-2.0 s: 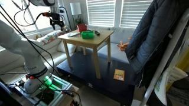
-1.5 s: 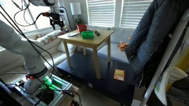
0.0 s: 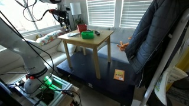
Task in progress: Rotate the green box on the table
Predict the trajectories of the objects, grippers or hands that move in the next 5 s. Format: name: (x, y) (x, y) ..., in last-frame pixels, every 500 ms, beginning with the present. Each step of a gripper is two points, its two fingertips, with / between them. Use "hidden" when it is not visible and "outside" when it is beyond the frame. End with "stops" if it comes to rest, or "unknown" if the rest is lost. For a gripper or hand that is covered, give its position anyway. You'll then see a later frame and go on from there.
green plastic box: (87, 35) (87, 35) (87, 35) (87, 35) (87, 35) (87, 35) (87, 35) (86, 34) (85, 29) (86, 29) (88, 29)
gripper: (68, 29)/(63, 27) (75, 29)/(72, 26) (80, 32)/(79, 28) (85, 35)/(85, 31) (88, 35)/(88, 31) (90, 36)/(90, 33) (89, 36)/(90, 35) (86, 35)/(86, 34) (83, 30)/(84, 29) stops

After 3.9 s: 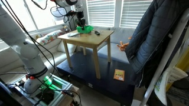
green plastic box: (85, 29) (85, 29) (87, 29) (90, 30) (91, 30) (91, 31) (93, 32) (96, 35) (97, 35) (97, 35) (95, 35)
gripper: (84, 30)/(84, 30) (83, 30)/(83, 30) (84, 30)/(84, 29) (84, 30)/(85, 30) (85, 31)/(86, 30) (86, 31)/(86, 31) (86, 33)/(87, 33) (91, 34)/(92, 34) (91, 34)/(92, 34) (91, 34)/(92, 34) (88, 34)/(89, 34)

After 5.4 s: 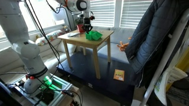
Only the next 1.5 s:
gripper: (88, 35)/(88, 35) (83, 34)/(87, 34) (86, 29)/(93, 28) (79, 24)/(87, 22)

